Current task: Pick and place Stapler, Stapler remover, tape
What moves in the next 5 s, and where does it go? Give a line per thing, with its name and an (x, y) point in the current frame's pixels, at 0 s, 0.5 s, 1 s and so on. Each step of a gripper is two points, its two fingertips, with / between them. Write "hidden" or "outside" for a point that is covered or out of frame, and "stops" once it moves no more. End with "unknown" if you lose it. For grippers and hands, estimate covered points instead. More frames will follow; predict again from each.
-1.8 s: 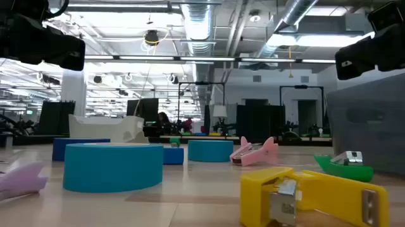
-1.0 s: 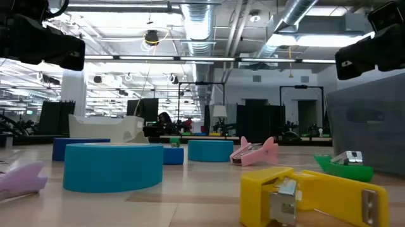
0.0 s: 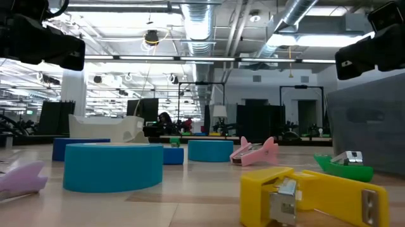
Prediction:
robot's left gripper: (77, 45)/(76, 44) (78, 41)/(77, 41) (83, 29)/(82, 29) (87, 7)/(86, 7) (118, 25)/(118, 25) (148, 47)/(148, 47) (158, 82)/(158, 82) (177, 83)/(177, 83) (167, 100)/(167, 100) (193, 96)/(193, 95) (170, 118)/(180, 114)
robot's right gripper: (342, 52)/(342, 52) (342, 52)/(342, 52) (334, 47)/(334, 47) (321, 25)/(321, 25) (305, 25)/(305, 25) (295, 31)/(295, 31) (295, 38)/(295, 38) (295, 39)/(295, 39) (295, 40)/(295, 40) (296, 45)/(296, 45) (296, 47)/(296, 47)

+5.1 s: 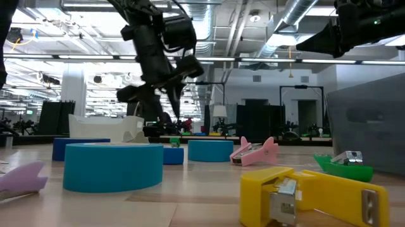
robot's left gripper: (164, 123)/(175, 119) (165, 136)/(176, 132) (170, 146)/(181, 141) (186, 105)/(186, 105) (162, 109)/(162, 109) (196, 110)/(197, 110) (212, 102)/(212, 102) (183, 124)/(182, 124) (177, 126)/(177, 126) (188, 113)/(185, 114) (182, 124)/(169, 127)

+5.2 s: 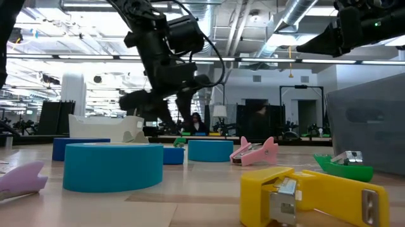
small green stapler: (179, 143) (179, 143) (179, 143) (180, 132) (181, 121) (182, 110) (151, 91) (116, 120) (116, 122) hidden hidden
robot's left gripper: (189, 127)/(177, 132) (189, 129)/(177, 134) (185, 136)/(173, 140) (184, 145)/(173, 149) (182, 145)/(178, 147) (182, 111)/(180, 113) (150, 93)/(149, 94) (114, 120)/(113, 121) (114, 120)/(113, 123) (116, 120)/(116, 122) (134, 94)/(134, 94)

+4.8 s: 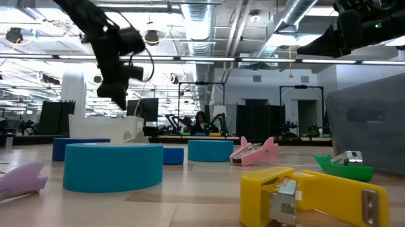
off-white shark-shaped stapler: (134, 143) (134, 143) (134, 143) (134, 143) (134, 143) (134, 143) (134, 143) (134, 143) (134, 143) (139, 141) (143, 128)
robot's left gripper: (125, 109)/(125, 110) (143, 77)/(143, 77) (139, 60)/(139, 60) (123, 90)/(123, 90) (147, 70)/(147, 69) (158, 63)/(159, 61) (123, 101)/(131, 93) (114, 121)/(124, 113) (122, 148)/(134, 141) (131, 150)/(141, 146) (139, 144)/(141, 143)

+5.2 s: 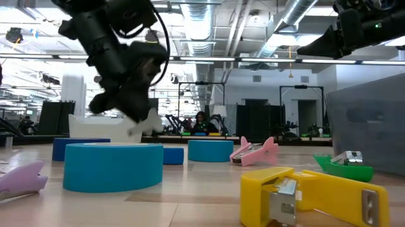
off-white shark-shaped stapler: (145, 124) (122, 86) (99, 49) hidden hidden hidden hidden hidden hidden hidden hidden
robot's left gripper: (151, 125)/(151, 125) (161, 70)/(161, 70) (108, 58)/(109, 57) outside outside outside outside outside outside (98, 61)/(98, 61) (116, 66)/(116, 66)
robot's right gripper: (297, 52)/(297, 52) (297, 52)/(297, 52) (297, 52)/(297, 52) (297, 52)/(297, 52) (297, 52)/(297, 52) (297, 52)/(297, 52) (297, 52)/(297, 52) (297, 52)/(297, 52) (297, 53)/(297, 53) (288, 58)/(288, 58) (256, 45)/(256, 45)

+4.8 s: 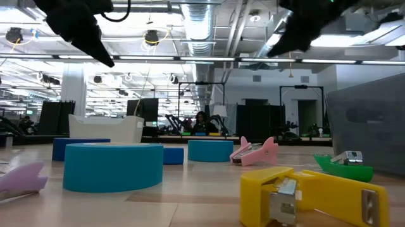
light blue tape roll: (211, 151) (211, 151) (211, 151) (211, 151) (211, 151) (214, 150) (218, 147) (221, 115) (255, 54) (345, 36) (393, 75)
robot's left gripper: (113, 67)/(113, 67) (112, 77)/(112, 77) (109, 82)/(109, 82) (110, 80)/(110, 80) stops
robot's right gripper: (266, 55)/(266, 55) (255, 54)/(255, 54) (221, 86)/(221, 87) (223, 120)/(222, 123) (213, 128)/(213, 133) (215, 135)/(215, 140) (214, 155)/(214, 158) (205, 129)/(205, 130) (250, 63)/(250, 65) (348, 52)/(347, 54) outside

